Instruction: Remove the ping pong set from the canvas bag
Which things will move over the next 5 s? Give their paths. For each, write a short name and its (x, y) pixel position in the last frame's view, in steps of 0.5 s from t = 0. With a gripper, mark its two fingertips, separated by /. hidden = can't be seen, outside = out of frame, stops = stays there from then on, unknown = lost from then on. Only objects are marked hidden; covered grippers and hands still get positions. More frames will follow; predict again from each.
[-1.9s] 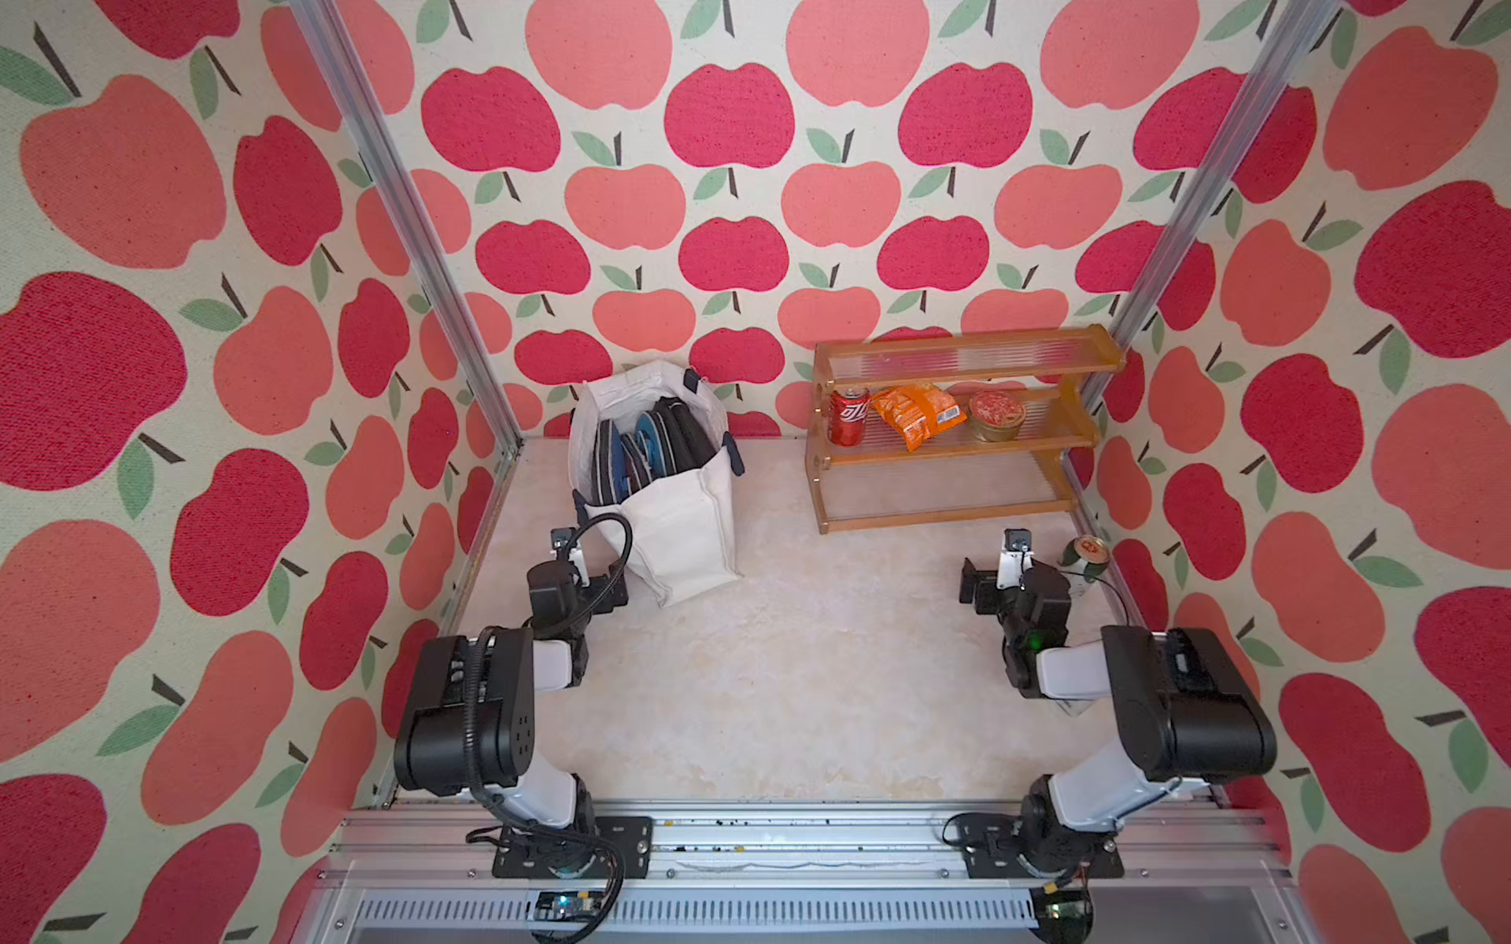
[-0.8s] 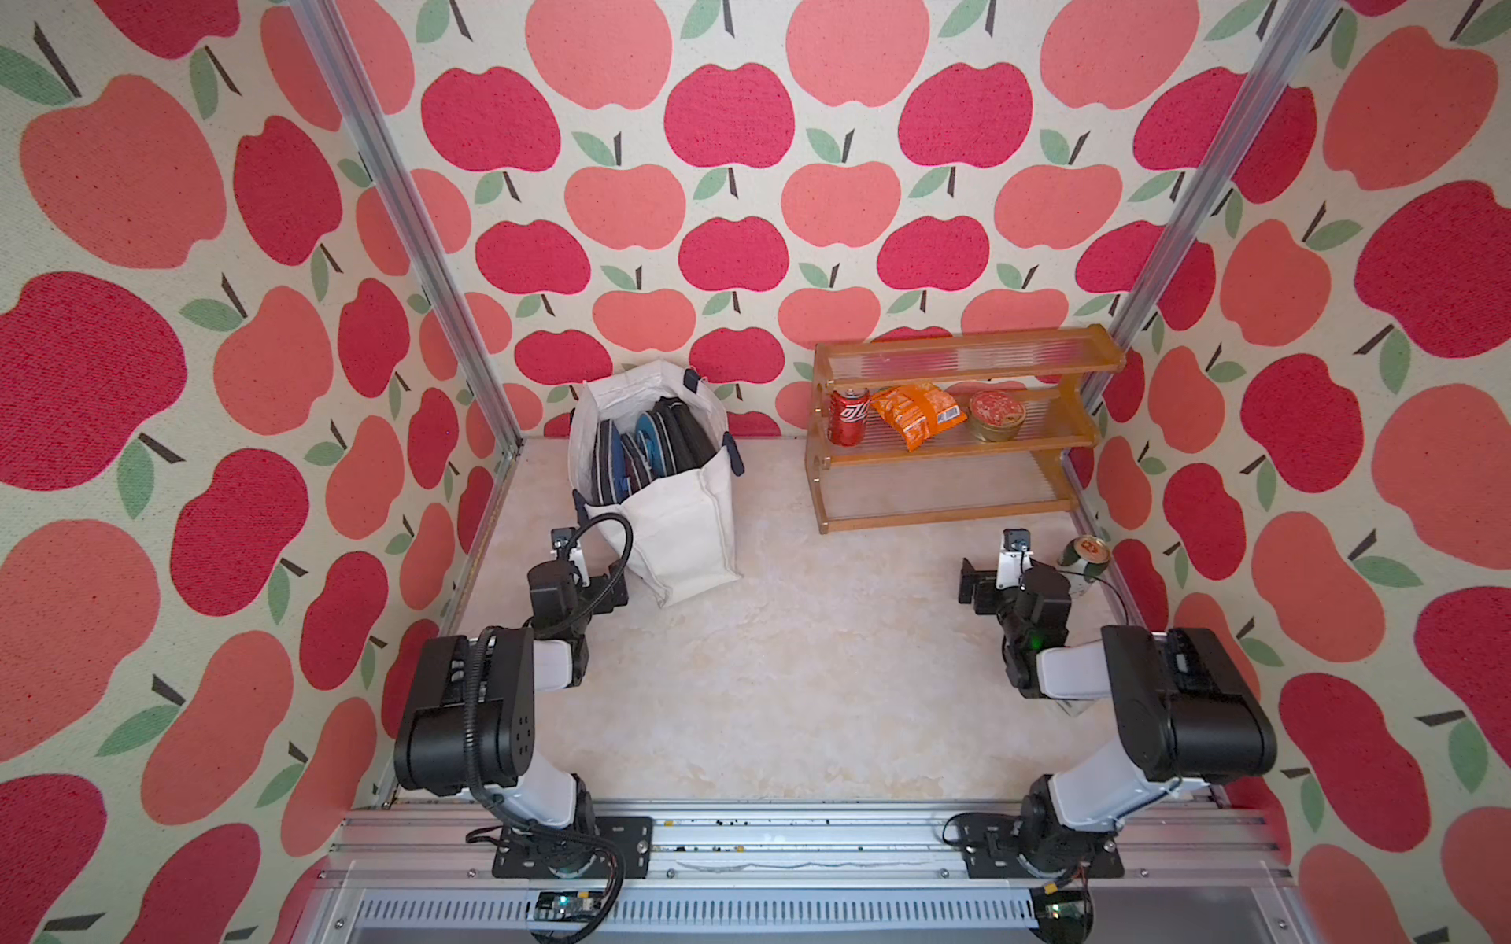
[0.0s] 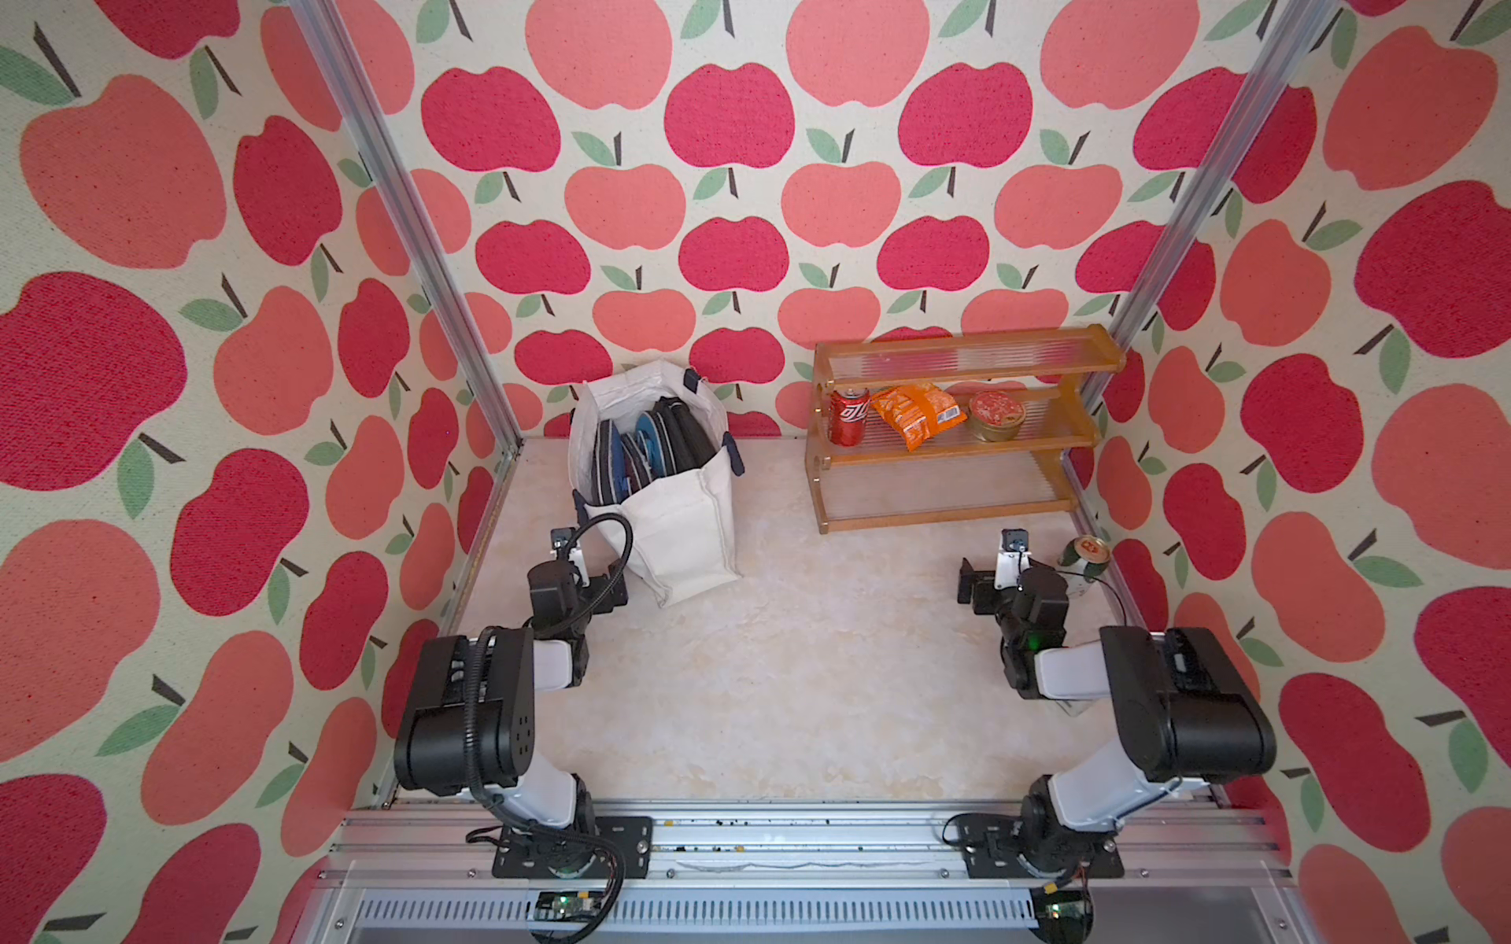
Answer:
white canvas bag: (656, 481) (656, 481) (656, 481) (656, 481) (656, 481) (656, 481) (656, 481) (656, 481) (668, 486) (685, 507) (682, 514)
dark blue paddle case: (619, 472) (619, 472) (619, 472) (619, 472) (619, 472) (619, 472) (619, 472) (619, 472) (623, 489) (642, 533) (642, 540)
teal paddle case: (652, 460) (652, 460) (652, 460) (652, 460) (652, 460) (652, 460) (652, 460) (652, 460) (654, 467) (659, 500) (659, 507)
maroon paddle case: (633, 472) (633, 472) (633, 472) (633, 472) (633, 472) (633, 472) (633, 472) (633, 472) (637, 484) (654, 522) (654, 529)
black paddle case: (682, 444) (682, 444) (682, 444) (682, 444) (682, 444) (682, 444) (682, 444) (682, 444) (682, 448) (685, 477) (685, 486)
robot's left gripper: (562, 570)/(617, 564) (556, 579)/(611, 570) (498, 580)/(555, 553) (457, 574)/(507, 531) (480, 540)/(528, 496) (511, 508)/(559, 472) (537, 497)/(582, 468) (583, 486)/(584, 485) (613, 498)/(614, 497) (636, 542)/(637, 541) (635, 557)/(637, 556)
robot's right gripper: (964, 562)/(1022, 560) (957, 566)/(1015, 561) (956, 546)/(1016, 540) (917, 524)/(979, 518) (845, 540)/(899, 530) (803, 562)/(853, 546) (792, 560)/(841, 545) (769, 523)/(819, 510) (736, 468)/(786, 463) (731, 445)/(776, 450) (732, 447)/(747, 446)

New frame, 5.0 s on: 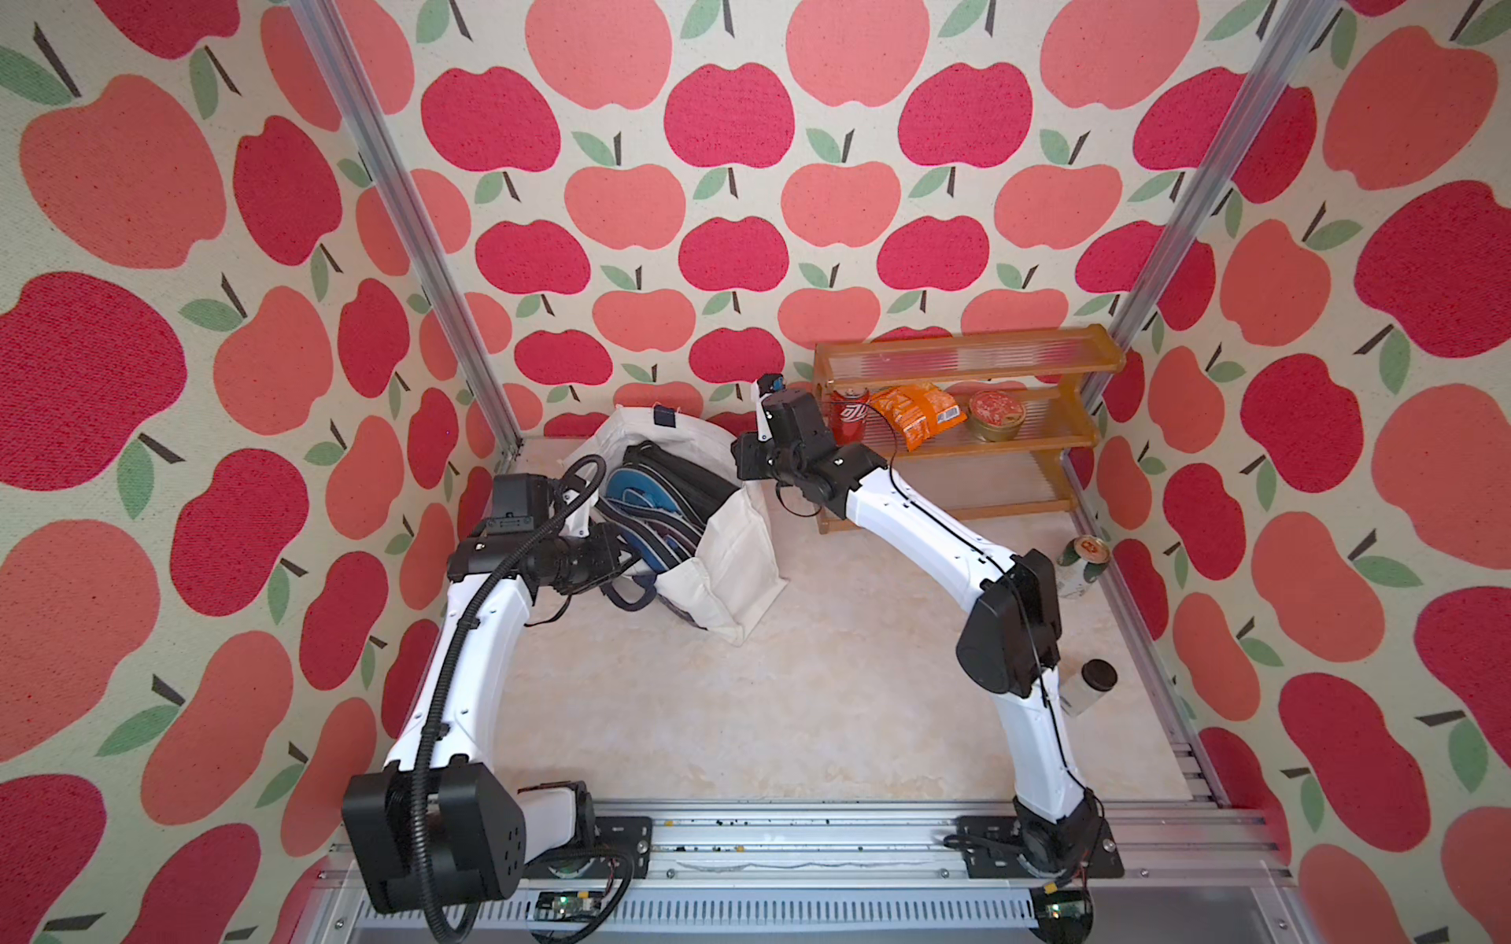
white canvas bag: (682, 514) (688, 526) (691, 538) (692, 548) stops
teal paddle case: (659, 507) (674, 505) (687, 513) (696, 523) stops
black paddle case: (685, 486) (710, 494) (725, 500) (735, 506) stops
robot's left gripper: (635, 557)/(637, 556) (610, 540)/(611, 539) (605, 524)/(606, 523) (611, 520)/(612, 519) (620, 522)/(621, 521) (628, 510)/(628, 509) (615, 507)/(616, 507) (564, 510)/(591, 491) (589, 519)/(611, 499) (614, 500)/(615, 499) (628, 494)/(629, 494)
robot's right gripper: (732, 447)/(747, 446) (744, 479)/(747, 479) (735, 511)/(770, 505) (695, 439)/(740, 430) (653, 510)/(694, 502) (641, 532)/(683, 525) (645, 544)/(686, 539) (645, 530)/(687, 526) (652, 506)/(695, 501) (655, 498)/(701, 491) (643, 503)/(691, 499)

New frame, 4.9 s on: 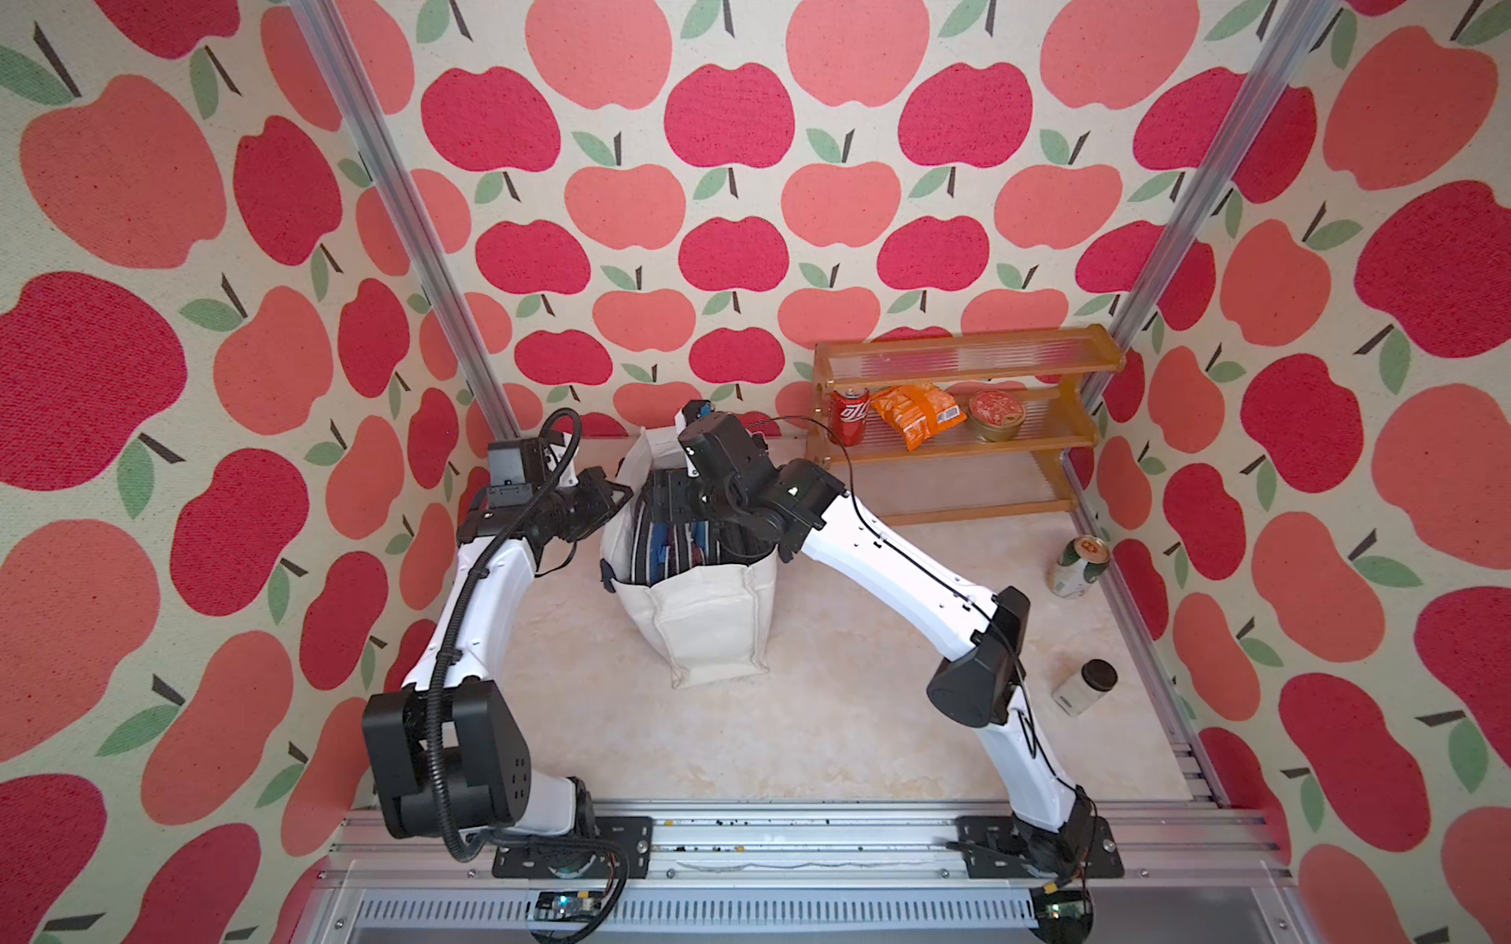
dark blue paddle case: (656, 533) (656, 536) (654, 536) (652, 532) (648, 525) (647, 520) (646, 498) (644, 472) (642, 446) (700, 414) (758, 382)
robot's right gripper: (642, 493)/(691, 489) (635, 531)/(683, 524) (635, 530)/(653, 528) (644, 524)/(647, 524) (646, 518)/(649, 518) (647, 513)/(651, 512) (647, 508)/(651, 508) (645, 496)/(649, 495) (642, 421)/(646, 420) (672, 412)/(675, 411) (767, 365)/(771, 364)

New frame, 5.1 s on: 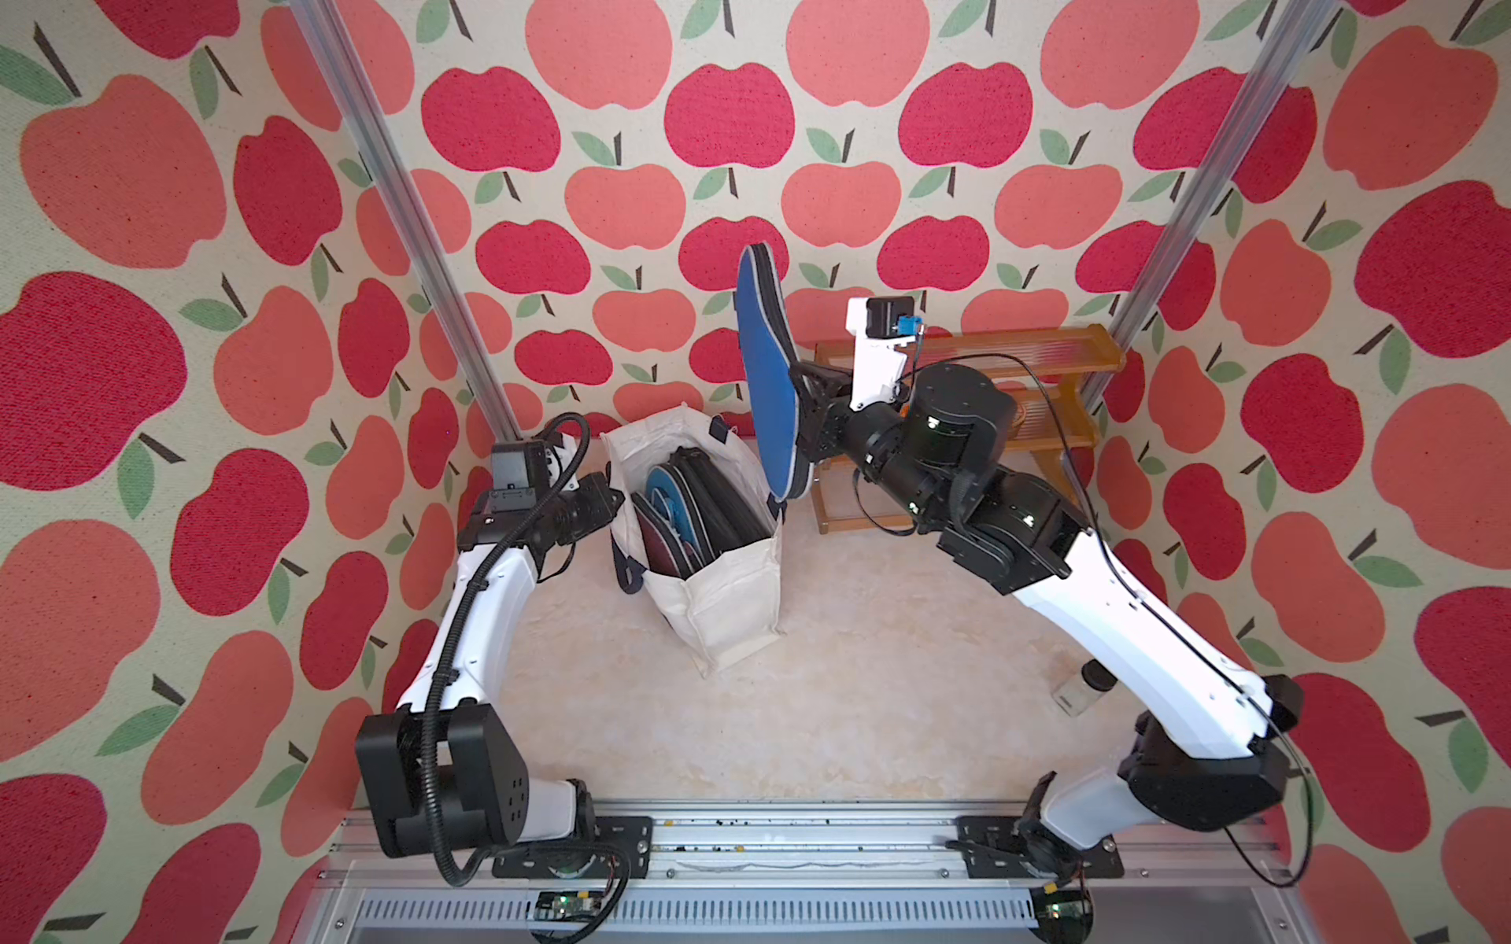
dark blue paddle case: (770, 375) (873, 495) (954, 595) (966, 605) (985, 611) (978, 607) (971, 602) (984, 603) (993, 609) (1002, 614) (1003, 616)
robot's right gripper: (793, 367)/(797, 366) (914, 478)/(918, 478) (951, 553)/(955, 553) (931, 573)/(935, 572) (935, 580)/(938, 579) (927, 583)/(930, 582) (922, 583)/(925, 581) (936, 592)/(939, 590) (946, 601)/(948, 599) (930, 597)/(964, 578) (832, 510)/(886, 491)

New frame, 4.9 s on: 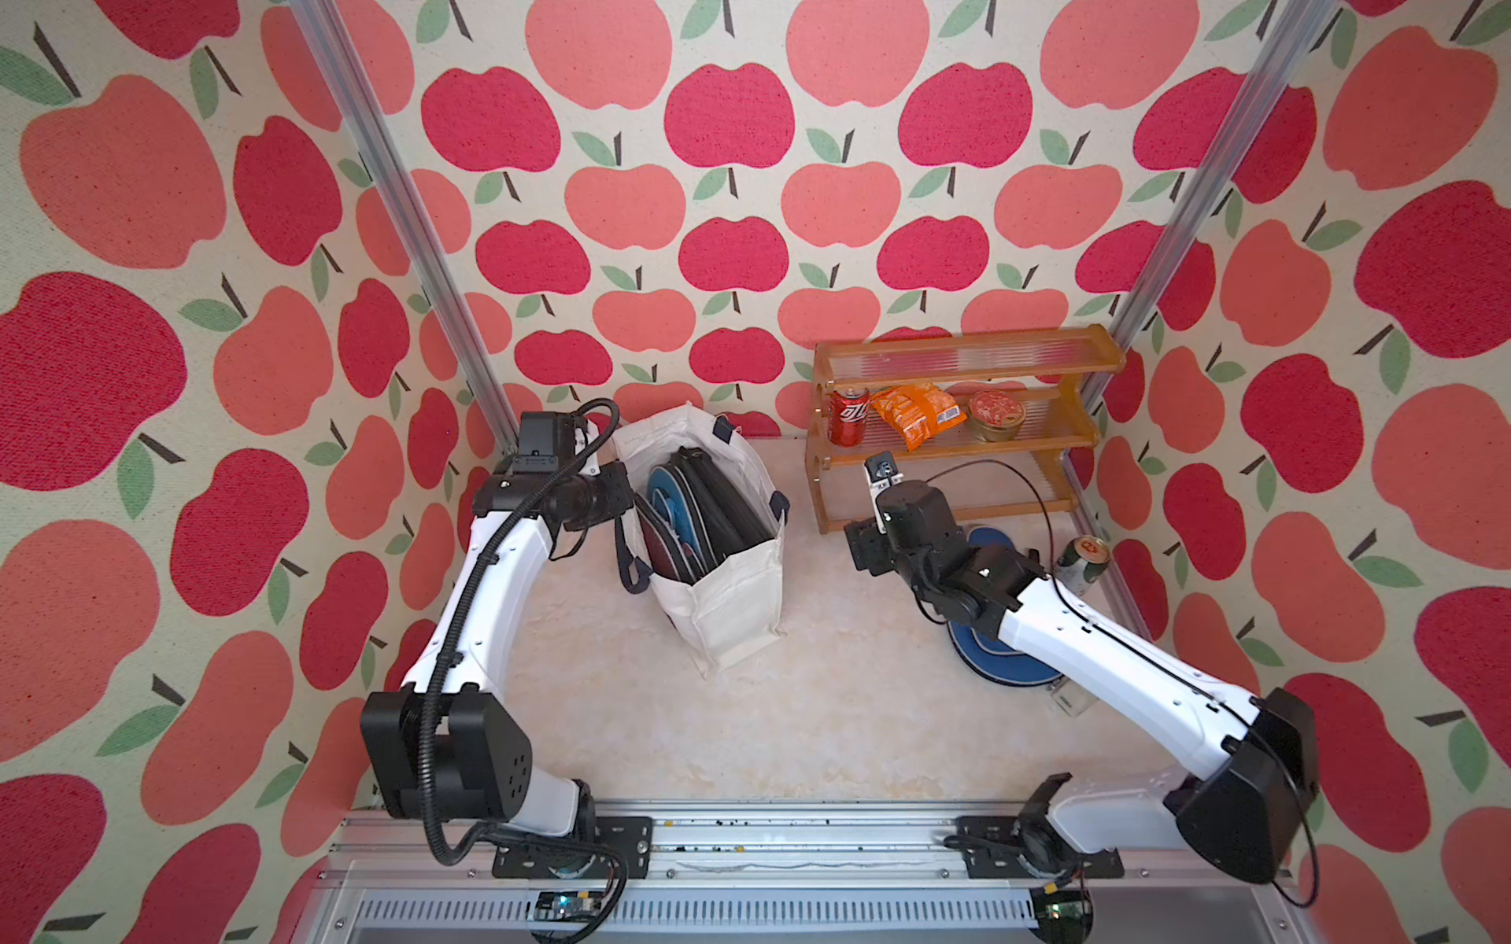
white canvas bag: (701, 533) (699, 533) (702, 535) (696, 539) (679, 546) stops
teal paddle case: (678, 512) (675, 512) (675, 512) (674, 516) (672, 525) (670, 531) (673, 531) (675, 531) (680, 531) (680, 519) (656, 488)
robot's left gripper: (629, 496)/(630, 495) (621, 498)/(623, 498) (621, 498)/(623, 497) (616, 488)/(617, 487) (585, 455)/(622, 442) (628, 444)/(678, 442) (658, 481)/(701, 479) (669, 497)/(697, 496) (681, 495)/(690, 495) (679, 473)/(686, 473) (653, 430)/(659, 430)
robot's right gripper: (854, 524)/(908, 506) (762, 466)/(809, 447) (759, 487)/(790, 479) (764, 506)/(766, 505) (729, 530)/(731, 531) stops

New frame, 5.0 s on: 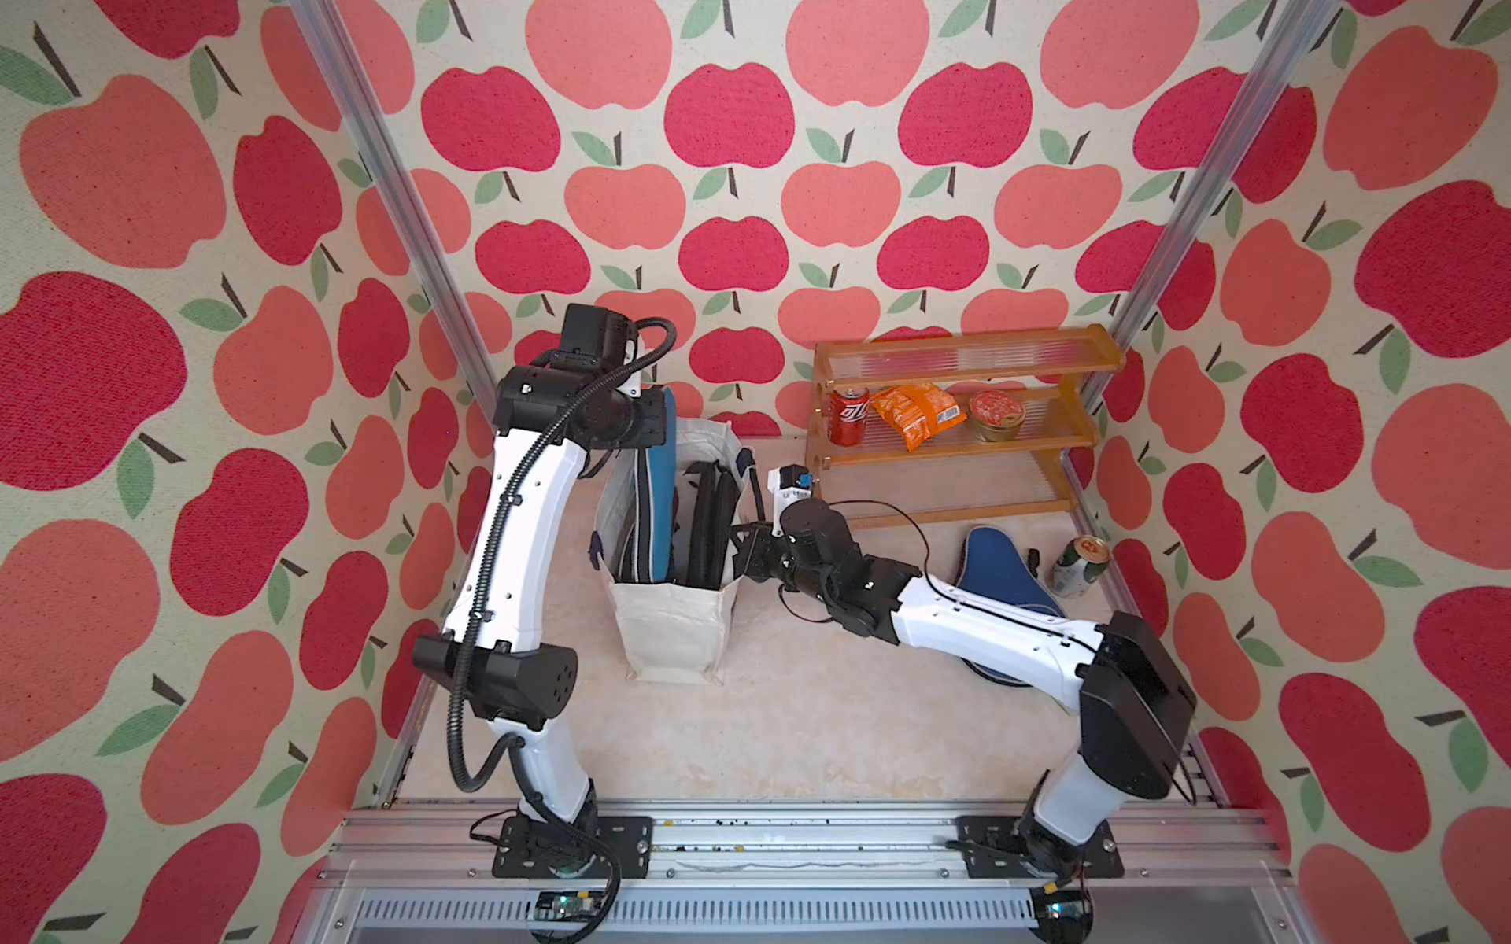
white canvas bag: (675, 550) (679, 549) (682, 548) (687, 548) (693, 548) (696, 548) stops
teal paddle case: (654, 486) (588, 465) (521, 444) (531, 451) (551, 460) (551, 474) (547, 487) stops
maroon paddle case: (645, 538) (659, 538) (673, 538) (678, 538) stops
robot's left gripper: (649, 427)/(655, 427) (567, 376)/(573, 376) (501, 373)/(508, 372) (524, 429)/(529, 429) (568, 433)/(572, 434) (575, 440)/(579, 442) (582, 454)/(586, 455) (587, 447)/(620, 455) (558, 425)/(610, 411) (590, 424)/(647, 403) (632, 520)/(668, 506)
robot's right gripper: (732, 530)/(734, 531) (735, 534)/(737, 534) (744, 539)/(745, 539) (749, 542)/(751, 543) (759, 544)/(761, 544) (766, 544)/(768, 544) stops

